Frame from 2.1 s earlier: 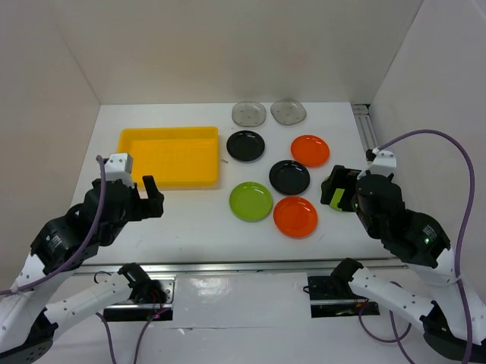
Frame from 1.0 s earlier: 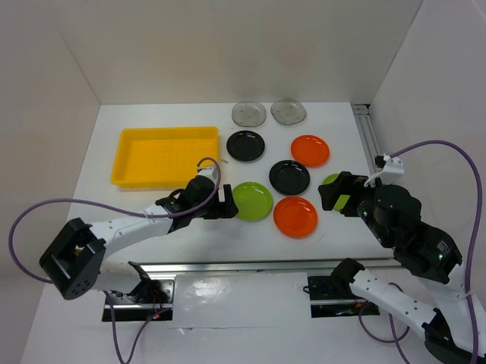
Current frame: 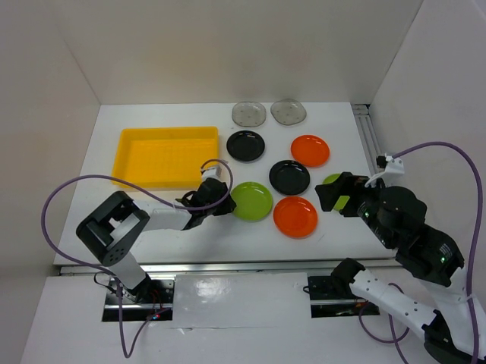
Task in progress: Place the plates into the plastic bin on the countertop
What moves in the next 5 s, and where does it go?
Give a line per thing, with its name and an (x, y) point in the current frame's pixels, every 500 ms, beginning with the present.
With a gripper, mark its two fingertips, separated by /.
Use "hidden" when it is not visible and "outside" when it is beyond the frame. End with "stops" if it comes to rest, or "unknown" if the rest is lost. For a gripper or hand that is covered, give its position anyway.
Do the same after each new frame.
green plate: (251, 201) (251, 203) (228, 152) (189, 140) (177, 147) (175, 155) (175, 155) (175, 155) (175, 155) (175, 155) hidden
orange plate: (295, 217) (295, 217) (295, 217) (295, 217) (295, 217) (295, 217) (295, 217) (295, 217) (296, 218) (273, 186) (216, 142)
robot's left gripper: (227, 204)/(235, 203) (230, 199)/(230, 199) (202, 152)/(202, 152) (152, 144)/(152, 144) (157, 150)/(158, 149) (151, 157)/(166, 140) (232, 188)/(252, 183) (263, 210)/(279, 210) (273, 209)/(281, 209) (261, 203)/(261, 203) (172, 138)/(172, 138)
robot's right gripper: (315, 184)/(343, 185) (317, 184)/(344, 186) (318, 185)/(345, 187) (313, 190)/(340, 191) (310, 194)/(337, 193) (308, 195)/(335, 194) (314, 184)/(342, 186) (317, 183)/(344, 185) (319, 184)/(345, 186) (319, 184)/(346, 187) (313, 190)/(339, 190)

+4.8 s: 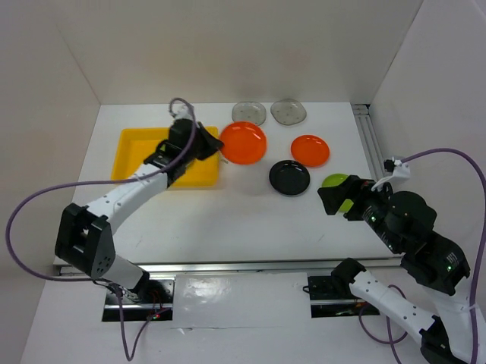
orange plate: (243, 143) (179, 142) (176, 151) (175, 155) (175, 155) (175, 155) (175, 155) (175, 155) (175, 155) hidden hidden
black plate: (289, 177) (289, 177) (289, 177) (289, 177) (289, 177) (290, 178) (285, 180) (200, 113) (177, 137) (173, 153) (173, 153)
robot's left gripper: (221, 144)/(221, 144) (160, 147)/(160, 147) (149, 159)/(161, 146) (204, 144)/(224, 134) (256, 183)/(274, 178) (266, 176)/(277, 173) (266, 175)/(266, 175) (169, 119)/(169, 119) (154, 144)/(155, 144) (151, 151)/(166, 135) (149, 147)/(168, 131)
robot's right gripper: (318, 186)/(344, 188) (311, 190)/(337, 191) (310, 191)/(336, 191) (306, 193)/(332, 194) (308, 189)/(334, 191) (310, 188)/(336, 190) (308, 190)/(335, 193) (303, 192)/(328, 194) (294, 193)/(319, 194) (270, 181)/(293, 184) (261, 152)/(278, 159)

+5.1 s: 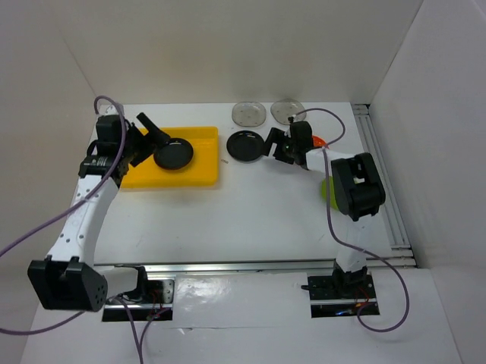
black plate: (245, 146) (245, 147) (251, 159) (247, 164) (236, 162) (168, 149) (167, 153) (172, 153) stops
orange plate: (310, 150) (310, 150) (310, 150) hidden (310, 150) (310, 150) (310, 150) (310, 150) (310, 150) (302, 155) (265, 155)
robot's left gripper: (148, 151)/(168, 135) (149, 166)/(170, 154) (180, 174)/(199, 166) (214, 175)/(232, 171) (224, 167)/(224, 167) (147, 154)/(147, 154) (149, 166)/(158, 153) (154, 169)/(165, 151) (150, 157)/(165, 138) (160, 150)/(178, 136) (218, 163)/(238, 158)
robot's right gripper: (259, 151)/(276, 157) (261, 149)/(263, 149) (273, 155)/(273, 155) (267, 161)/(267, 161) (260, 164)/(272, 167) (270, 180)/(288, 185) (302, 141)/(320, 150) (316, 148)/(332, 161) (319, 146)/(334, 157) (321, 155)/(321, 155) (285, 153)/(285, 153)

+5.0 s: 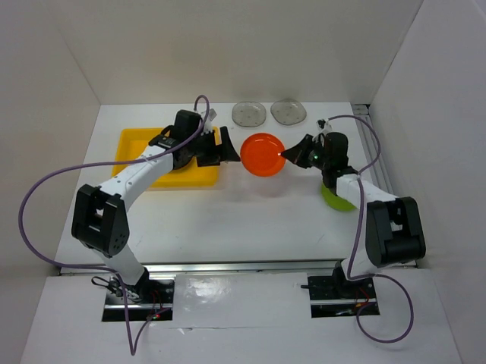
orange plate: (263, 155) (250, 163) (201, 148) (169, 145) (171, 149) stops
green plate: (342, 192) (342, 192) (342, 192) (342, 192) (342, 192) (342, 192) (335, 181) (313, 178) (271, 174) (238, 168) (206, 154)
robot's left gripper: (218, 163)/(238, 158) (228, 166)/(230, 165) (182, 152)/(183, 151) (151, 154)/(157, 147) (149, 160)/(161, 144) (144, 147)/(159, 130) (149, 149)/(164, 132) (161, 150)/(177, 135) (218, 165)/(237, 160) (224, 167)/(229, 165) (183, 146)/(183, 145)
robot's right gripper: (283, 153)/(283, 153) (268, 162)/(268, 162) (274, 153)/(292, 160) (310, 192)/(329, 207) (328, 203)/(341, 226) (340, 196)/(349, 217) (339, 195)/(341, 200) (333, 188)/(334, 189) (282, 175)/(282, 175) (261, 171)/(262, 172) (258, 167)/(273, 172)

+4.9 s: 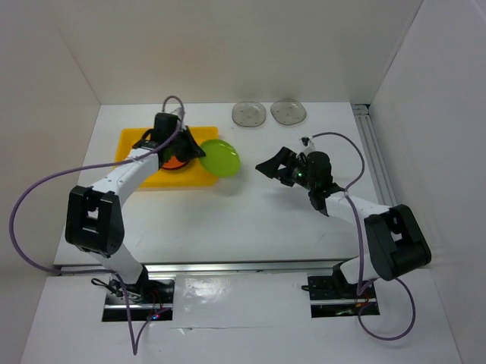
green plate: (219, 158) (168, 145) (168, 152) (172, 151) stops
clear plate: (248, 114) (248, 114) (248, 114) (248, 114) (248, 114) (247, 114) (242, 128) (235, 151) (230, 158) (181, 138) (162, 141)
robot's left gripper: (202, 153)/(202, 153) (150, 149)/(150, 148) (148, 157)/(156, 141) (144, 153)/(159, 134) (173, 152)/(196, 140) (169, 150)/(193, 138) (183, 151)/(207, 143) (195, 154)/(215, 148) (207, 152)/(208, 152) (160, 139)/(160, 139) (140, 152)/(140, 152)
robot's right gripper: (257, 166)/(271, 172) (260, 189)/(276, 194) (258, 190)/(274, 194) (258, 172)/(276, 179) (260, 120)/(273, 130) (262, 118)/(265, 121) (263, 138)/(263, 138) (256, 152)/(256, 152) (248, 159)/(248, 159) (246, 160)/(266, 165) (265, 170)/(285, 177)

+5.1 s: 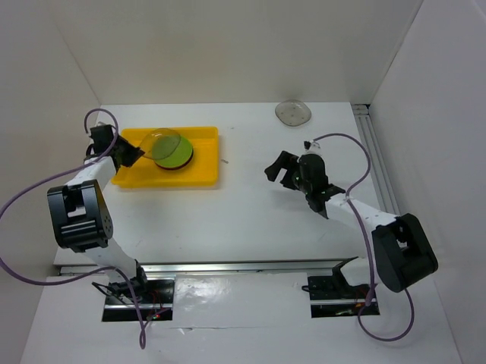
clear plate: (160, 143) (172, 149) (172, 149) (172, 149) (172, 149) (172, 149) hidden hidden (172, 149) stops
clear plate: (293, 113) (293, 113) (293, 113) (292, 113) (282, 115) (263, 139) (251, 161) (231, 156) (186, 139) (164, 133) (171, 130)
robot's left gripper: (142, 152)/(142, 152) (146, 159)/(157, 144) (156, 141)/(175, 126) (168, 146)/(192, 135) (169, 144)/(193, 134) (199, 150)/(223, 147) (210, 158)/(231, 156) (223, 157)/(224, 157) (173, 140)/(174, 140) (146, 141)/(147, 140) (154, 130)/(155, 130)
robot's right gripper: (267, 169)/(287, 176) (281, 168)/(299, 177) (308, 144)/(320, 159) (305, 114)/(312, 122) (298, 123)/(298, 123) (286, 140)/(286, 140) (271, 159)/(271, 159) (262, 159)/(262, 159) (257, 174)/(275, 181) (260, 192)/(278, 196) (260, 194)/(278, 196)

